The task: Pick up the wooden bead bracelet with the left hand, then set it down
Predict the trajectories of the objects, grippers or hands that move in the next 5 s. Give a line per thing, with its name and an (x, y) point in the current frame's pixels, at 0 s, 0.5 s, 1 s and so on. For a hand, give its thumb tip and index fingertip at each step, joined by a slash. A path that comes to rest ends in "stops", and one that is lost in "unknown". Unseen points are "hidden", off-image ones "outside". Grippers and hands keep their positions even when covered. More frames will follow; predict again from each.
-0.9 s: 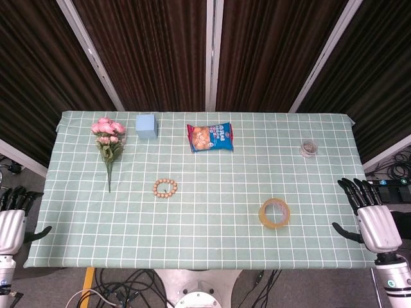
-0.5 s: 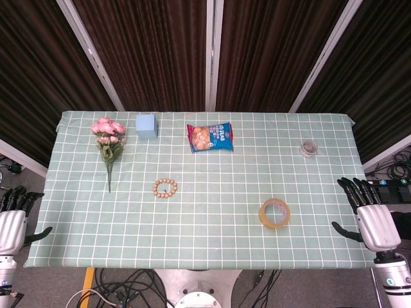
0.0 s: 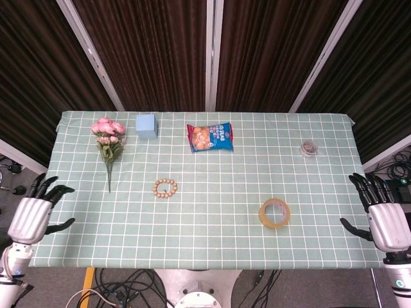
wooden bead bracelet: (165, 188) (165, 188) (165, 188) (165, 188) (165, 188) (166, 190) (167, 192) (166, 194) (163, 191) (160, 185) (155, 183)
left robot hand: (74, 219)/(74, 190) (141, 212)/(155, 192) (152, 205)/(165, 188) (158, 201)/(170, 187) (159, 198)/(168, 188) (163, 197)/(167, 191) (165, 197)/(168, 192) (163, 200)/(169, 194) (160, 204)/(170, 197) (155, 199)/(166, 189) (148, 196)/(161, 186)
right robot hand: (340, 219)/(349, 176) (345, 219)/(354, 176) (345, 219)/(355, 176) (345, 219)/(356, 176) (346, 219)/(357, 176) (347, 219)/(359, 176) stops

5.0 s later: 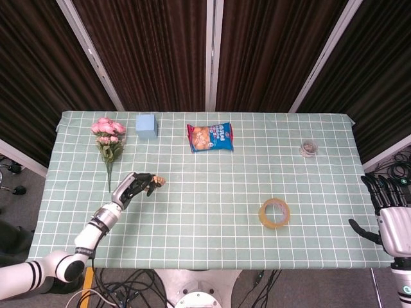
wooden bead bracelet: (155, 183) (153, 184) (153, 182) (155, 182) (155, 182) (155, 181) (157, 179) (156, 177) (159, 183) (164, 193) (164, 193)
left robot hand: (148, 196)/(161, 186) (146, 196)/(159, 187) (152, 197)/(161, 189) (152, 197)/(161, 190) (152, 197)/(161, 190) (152, 196)/(161, 189) (156, 195)/(162, 189) (158, 192)/(162, 185) (155, 187)/(158, 177) (111, 181)/(112, 165) (56, 180)/(55, 160)
right robot hand: (349, 219)/(361, 176) (349, 219)/(361, 176) (349, 221)/(362, 176) (349, 221)/(362, 176) (349, 220)/(362, 176) (349, 219)/(362, 176) (350, 219)/(363, 175) (349, 220)/(362, 176) (348, 220)/(360, 176) (345, 221)/(355, 177) (342, 222)/(350, 178)

